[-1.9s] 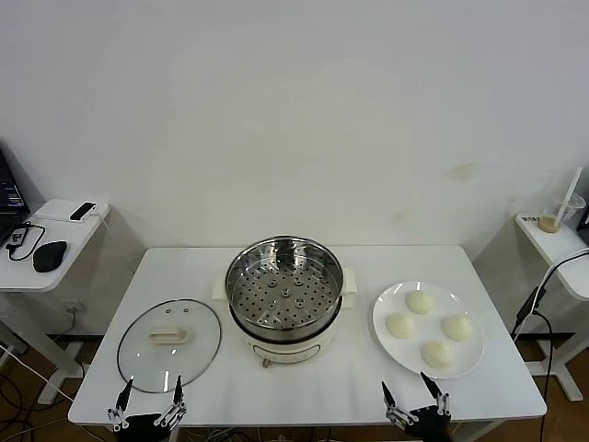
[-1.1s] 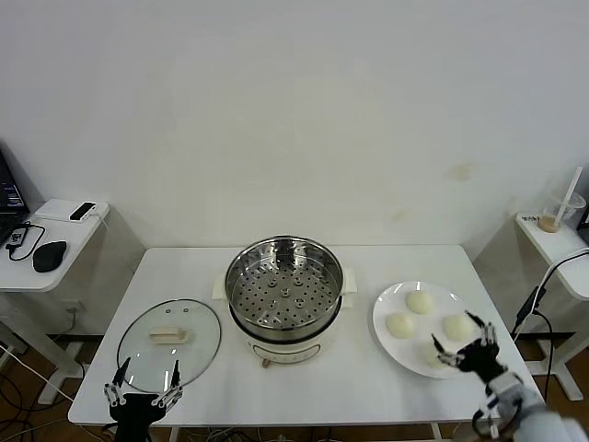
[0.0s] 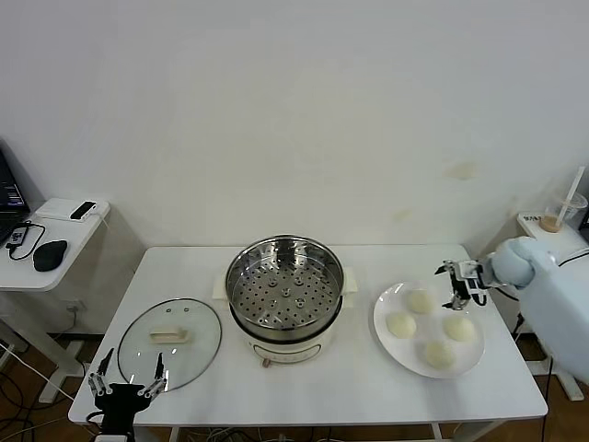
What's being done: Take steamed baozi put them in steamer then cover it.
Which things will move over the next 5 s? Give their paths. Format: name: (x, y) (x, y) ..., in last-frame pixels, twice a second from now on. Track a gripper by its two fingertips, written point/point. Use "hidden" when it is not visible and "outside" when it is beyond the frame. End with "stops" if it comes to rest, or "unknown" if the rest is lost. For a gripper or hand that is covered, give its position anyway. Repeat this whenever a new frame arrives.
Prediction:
white baozi: (420, 302) (420, 302) (421, 301) (422, 301) (423, 300) (394, 254) (357, 221) (298, 242) (281, 261) stops
robot's left gripper: (115, 350)/(162, 354) (108, 349)/(155, 354) (103, 348)/(150, 352) (102, 348)/(150, 352) (105, 347)/(153, 352) (113, 349)/(159, 354) (107, 348)/(153, 352) (97, 350)/(144, 354) (90, 352)/(138, 355) (89, 352)/(137, 354) (90, 343)/(139, 347)
robot's right gripper: (434, 279)/(439, 309) (425, 286)/(432, 315) (419, 286)/(426, 314) (420, 293)/(425, 314) (423, 283)/(429, 304) (400, 230)/(406, 253) (331, 206)/(343, 229) (280, 239)/(299, 255) (270, 259)/(292, 270) (271, 256)/(298, 269) (279, 236)/(306, 258)

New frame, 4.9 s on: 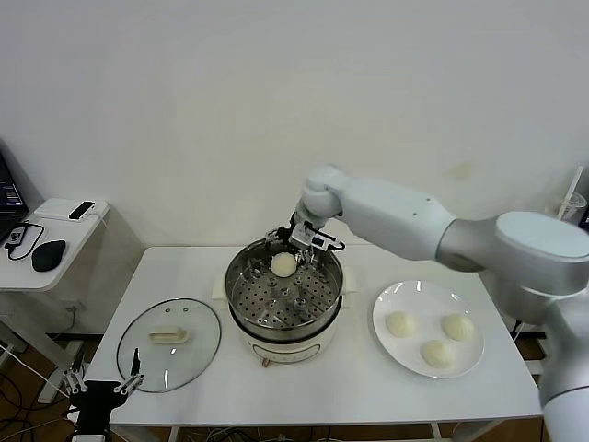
white baozi: (400, 325) (400, 325) (400, 325) (400, 325) (400, 325) (400, 325) (401, 309) (401, 283) (348, 248) (278, 258) (253, 281)
robot's left gripper: (90, 345)/(138, 349) (93, 333)/(141, 338) (95, 329)/(143, 336) (94, 335)/(141, 342) (93, 338)/(140, 345) (93, 340)/(140, 346) (92, 341)/(139, 347) (96, 335)/(143, 342) (95, 332)/(142, 338) stops
robot's right gripper: (272, 244)/(300, 263) (337, 226)/(357, 256) (401, 271)/(413, 304) (412, 304)/(422, 337) (402, 306)/(410, 338) (398, 311)/(404, 337) (403, 312)/(408, 332) (399, 269)/(405, 291) (331, 231)/(335, 255) (266, 250)/(269, 273) (254, 271)/(256, 293)

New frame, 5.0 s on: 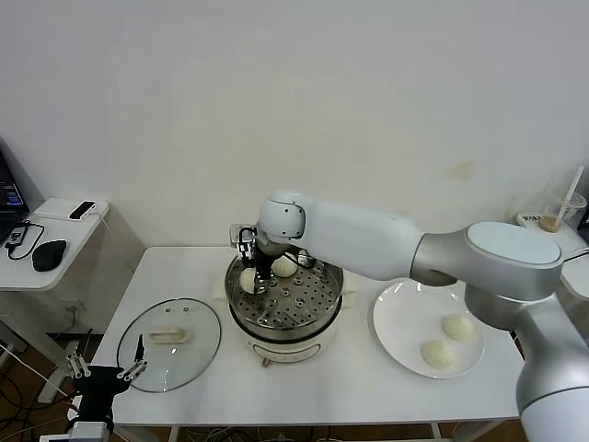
white baozi: (438, 355) (438, 355) (438, 355) (438, 355) (438, 355) (438, 355) (438, 355) (439, 342) (430, 304) (375, 247) (317, 258)
robot's left gripper: (94, 330)/(143, 336) (94, 329)/(142, 334) (99, 325)/(147, 332) (106, 330)/(153, 337) (109, 337)/(155, 344) (107, 342)/(153, 348) (104, 342)/(150, 348) (104, 341)/(150, 347) (106, 338)/(152, 344) (101, 339)/(147, 345) (89, 340)/(138, 345)
robot's right gripper: (254, 271)/(256, 293) (256, 263)/(262, 295) (309, 239)/(321, 272) (396, 280)/(409, 314) (442, 321)/(456, 356) (448, 337)/(461, 371) (437, 340)/(446, 368) (440, 336)/(447, 357) (433, 283)/(439, 305) (368, 226)/(376, 248) (298, 246)/(312, 267)

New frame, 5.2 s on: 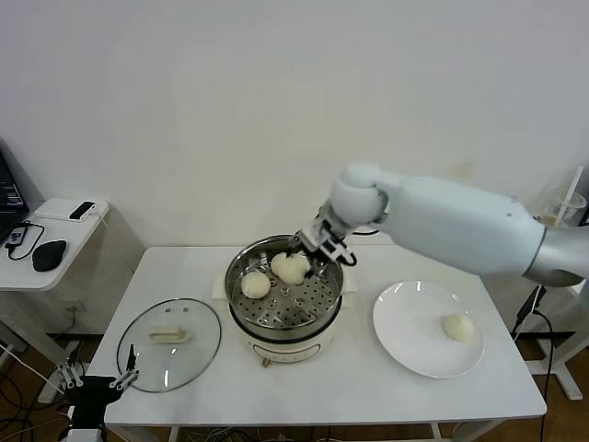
white baozi: (294, 269) (286, 289) (279, 308) stops
white baozi: (458, 327) (458, 327) (458, 327) (458, 327) (458, 327) (458, 327) (458, 327) (458, 327) (458, 327) (462, 314) (428, 261)
robot's left gripper: (86, 341)/(134, 346) (82, 342)/(131, 346) (79, 342)/(128, 346) (81, 334)/(131, 339) (93, 329)/(141, 335) (102, 330)/(149, 337) (101, 336)/(148, 342) stops
robot's right gripper: (286, 264)/(303, 283) (272, 300)/(293, 313) (266, 297)/(295, 314) (296, 258)/(322, 284) (391, 258)/(407, 291) (455, 298)/(466, 333) (475, 313)/(483, 346) (465, 313)/(471, 344) (460, 316)/(465, 339) (461, 301)/(466, 323) (422, 247)/(427, 269)

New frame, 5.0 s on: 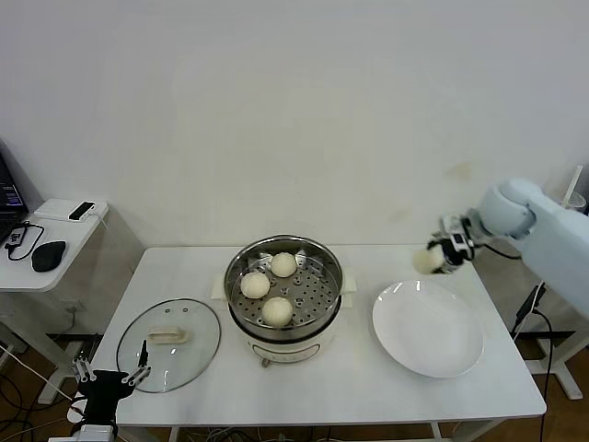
white baozi: (428, 261) (353, 244) (314, 267) (308, 284) stops
robot's left gripper: (100, 335)/(147, 342) (99, 331)/(146, 337) (100, 328)/(147, 335) (98, 328)/(146, 334) (97, 327)/(145, 333) (97, 325)/(145, 332) (105, 325)/(152, 330) (111, 325)/(156, 332) (124, 327)/(151, 347) (150, 329)/(159, 350) (161, 317)/(166, 338)
robot's right gripper: (422, 247)/(427, 269) (346, 232)/(350, 256) (315, 261)/(317, 284) (311, 274)/(313, 297) (312, 272)/(315, 297) (311, 248)/(312, 281) (301, 211)/(288, 246) (368, 199)/(335, 221) (465, 277)/(425, 282) (499, 312)/(455, 312) (509, 326)/(464, 325)

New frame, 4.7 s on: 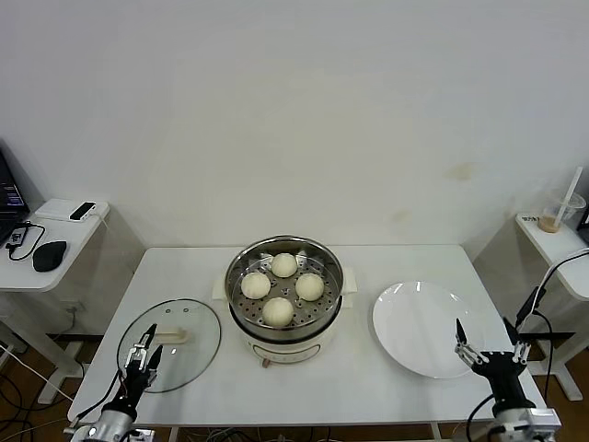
glass lid with cream handle: (169, 345) (170, 344) (170, 343) (168, 341) (165, 340) (152, 332) (143, 309) (157, 288) (205, 278) (248, 274) (276, 273)
robot's left gripper: (156, 326)/(163, 347) (165, 312)/(169, 332) (162, 307)/(166, 328) (165, 303)/(169, 321) (164, 310)/(165, 315) (152, 303)/(153, 305) (127, 282)/(128, 284) (149, 252)/(150, 254) (204, 244)/(205, 247) (245, 240)/(245, 242) (279, 243)/(279, 245)
robot's right gripper: (506, 319)/(462, 318) (511, 328)/(465, 327) (509, 330)/(464, 329) (509, 333)/(463, 332) (506, 333)/(461, 333) (493, 330)/(449, 333) (481, 328)/(437, 333) (472, 331)/(429, 336) (464, 333)/(422, 339) (454, 338)/(414, 345) (447, 342)/(408, 350)

